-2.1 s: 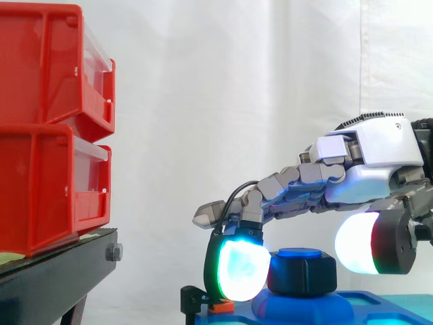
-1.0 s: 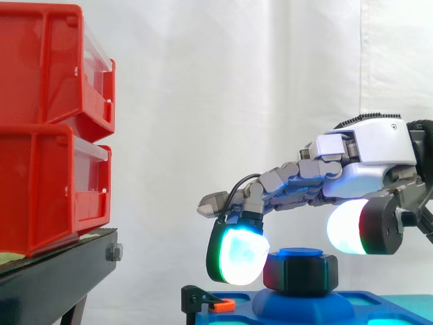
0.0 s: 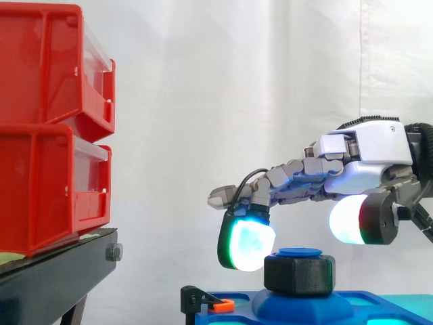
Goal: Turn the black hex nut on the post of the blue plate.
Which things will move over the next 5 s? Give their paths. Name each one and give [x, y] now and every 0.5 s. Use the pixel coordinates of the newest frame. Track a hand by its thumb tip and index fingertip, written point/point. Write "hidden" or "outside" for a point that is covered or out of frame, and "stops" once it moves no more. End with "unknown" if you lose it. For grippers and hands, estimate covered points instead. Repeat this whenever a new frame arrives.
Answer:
robot hand with glowing fingertips: [345, 223]/[253, 257] [340, 192]/[245, 231] [348, 209]/[245, 250] [356, 226]/[245, 269] [355, 232]/[244, 274] [353, 238]/[249, 280] [355, 238]/[251, 277] [357, 237]/[253, 273] [354, 238]/[251, 272] [350, 239]/[248, 274] [345, 240]/[245, 276]

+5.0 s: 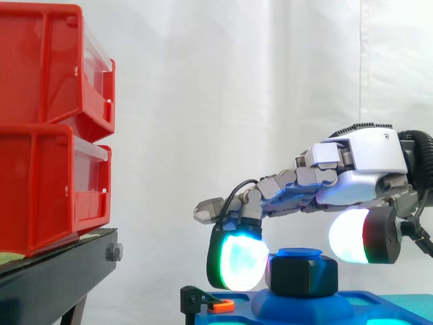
robot hand with glowing fingertips: [345, 240]/[245, 276] [343, 218]/[242, 255] [340, 197]/[240, 234] [343, 228]/[238, 222] [360, 199]/[252, 197] [405, 74]/[305, 89] [430, 92]/[349, 99] [432, 143]/[365, 140] [432, 144]/[369, 140] stops

